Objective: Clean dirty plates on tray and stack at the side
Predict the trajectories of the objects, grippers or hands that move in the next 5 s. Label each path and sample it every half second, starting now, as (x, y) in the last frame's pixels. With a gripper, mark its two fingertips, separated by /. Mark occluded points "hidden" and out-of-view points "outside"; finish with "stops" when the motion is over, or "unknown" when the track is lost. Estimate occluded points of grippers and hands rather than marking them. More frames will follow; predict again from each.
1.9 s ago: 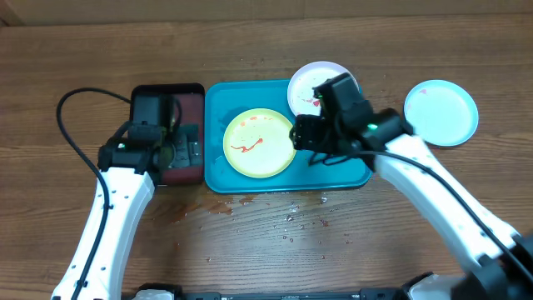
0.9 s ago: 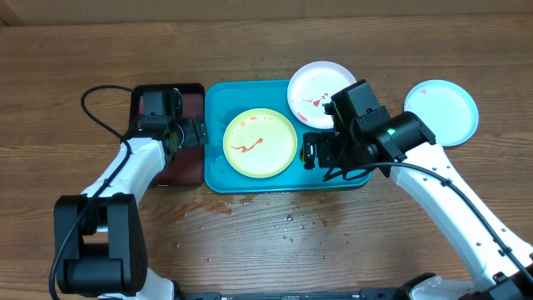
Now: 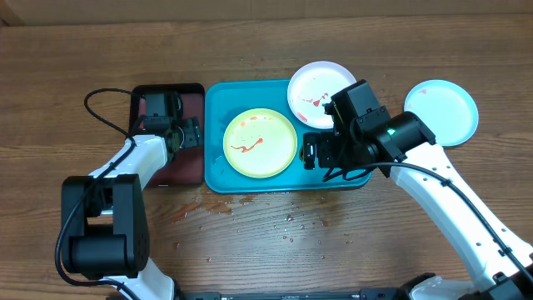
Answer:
green sponge: hidden hidden (169, 139) (164, 133) (160, 131) (161, 133) hidden hidden hidden hidden hidden
robot's left gripper: (168, 135)/(195, 130) (175, 135)/(184, 133) (178, 140)/(178, 140) (164, 120)/(164, 120) (164, 130)/(164, 130) (167, 132)/(168, 132) (182, 122)/(183, 122) (229, 125)/(229, 125) (251, 133)/(251, 133) (258, 144)/(258, 144) (242, 150)/(242, 150)
robot's right gripper: (302, 156)/(342, 156) (302, 156)/(342, 156) (302, 156)/(342, 156) (301, 155)/(341, 154) (300, 152)/(340, 152) (299, 147)/(337, 147) (302, 151)/(319, 152) (297, 143)/(310, 144) (297, 147)/(299, 147) (293, 144)/(293, 144) (291, 144)/(291, 144)

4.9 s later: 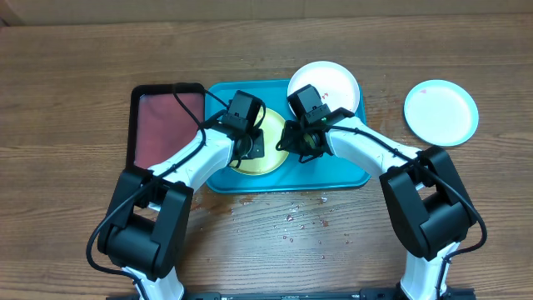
yellow plate: (257, 140) (260, 137) (263, 133) (263, 132) (262, 132) (256, 139) (249, 147) (245, 152) stops
robot's left gripper: (247, 148)/(247, 148) (230, 152)/(230, 152) (245, 138)/(245, 138) (257, 133)/(257, 133) (264, 132)/(264, 132) (258, 133)/(258, 133) (245, 147)/(245, 147) (236, 134)/(236, 134) (241, 150)/(241, 150) (257, 146)/(257, 146) (261, 154)/(261, 154)
robot's right gripper: (292, 144)/(292, 144) (291, 144)/(291, 144) (294, 142)/(294, 142) (296, 142)/(296, 142) (295, 142)/(295, 142) (290, 145)/(290, 145) (283, 152)/(283, 152) stops

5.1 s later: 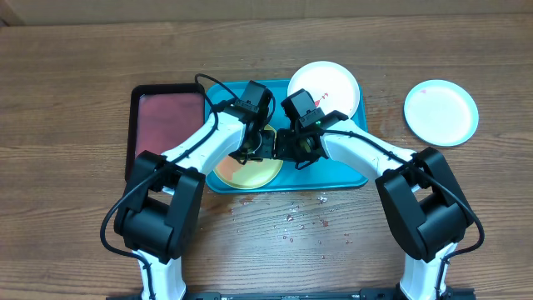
robot's left gripper: (259, 156)/(259, 156) (245, 155)/(246, 155) (237, 141)/(237, 141) (224, 158)/(224, 158) (243, 161)/(244, 161) (238, 143)/(238, 143) (229, 163)/(230, 163) (247, 164)/(247, 164) (245, 140)/(245, 140) (231, 147)/(231, 147) (220, 113)/(221, 113)

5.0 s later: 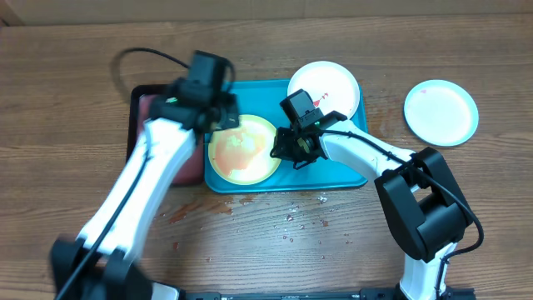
yellow plate: (244, 149) (245, 149) (248, 150) (251, 152) (282, 125) (292, 101) (269, 82) (265, 74) (256, 75) (257, 87) (269, 92)
green sponge: hidden (150, 119) (155, 122) (160, 125) (168, 128) (173, 130) stops
robot's left gripper: (220, 113)/(221, 113) (150, 122)/(150, 122) (153, 139)/(176, 132) (149, 128)/(183, 117) (123, 115)/(170, 103) (127, 119)/(174, 108) (128, 120)/(175, 108) (129, 122)/(176, 110) (129, 123)/(176, 112) (130, 125)/(176, 113) (132, 133)/(178, 122)
robot's right gripper: (283, 152)/(283, 152) (283, 153)/(283, 153) (284, 153)/(284, 154) (289, 153)/(289, 153) (323, 117)/(323, 117) (334, 98)/(334, 98) (300, 87)/(300, 87) (300, 81)/(301, 81) (290, 82)/(290, 82) (290, 90)/(290, 90) (310, 94)/(310, 94)

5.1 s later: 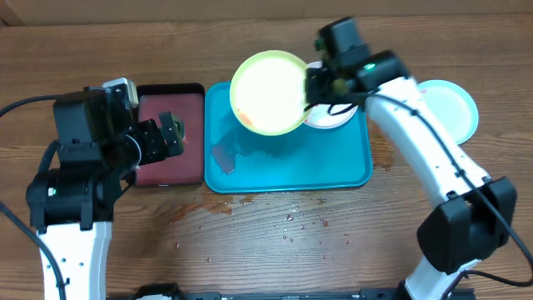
yellow plate: (272, 92) (377, 64) (465, 92) (457, 99) (449, 105) (441, 112) stops
white plate: (323, 95) (323, 95) (323, 95) (323, 95) (323, 95) (323, 95) (322, 94) (321, 93) (311, 102) (288, 124) (278, 134)
robot's left gripper: (134, 136)/(180, 124) (166, 133)/(210, 127) (202, 124)/(244, 125) (203, 122)/(245, 123) (202, 123)/(244, 124) (202, 124)/(244, 125) (202, 124)/(244, 125) (202, 124)/(244, 125) (202, 124)/(244, 125) (200, 124)/(242, 125) (180, 133)/(224, 133)
robot's right gripper: (317, 91)/(317, 91) (419, 84)/(419, 84) (498, 120)/(498, 120) (483, 127)/(484, 127) (462, 115)/(480, 136) (367, 92)/(399, 109) (335, 111)/(363, 126) (334, 115)/(351, 125) (338, 117)/(338, 117) (326, 138)/(326, 138) (305, 141)/(323, 145)

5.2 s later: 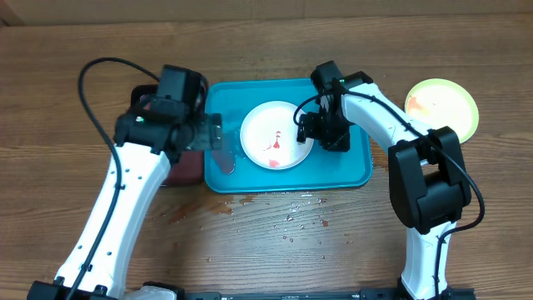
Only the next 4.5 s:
robot's left gripper: (163, 134)/(208, 131) (140, 151)/(180, 138) (153, 151)/(188, 135) (156, 135)/(190, 120) (157, 141)/(186, 127) (167, 136)/(169, 135) (167, 139)/(168, 139) (161, 125)/(162, 124) stops
robot's right gripper: (301, 143)/(331, 149) (303, 128)/(339, 132) (305, 132)/(341, 136) (305, 132)/(341, 136) (305, 132)/(341, 136) (305, 131)/(341, 135) (306, 131)/(342, 135) (305, 131)/(342, 135) (304, 129)/(341, 133) (304, 121)/(341, 124)

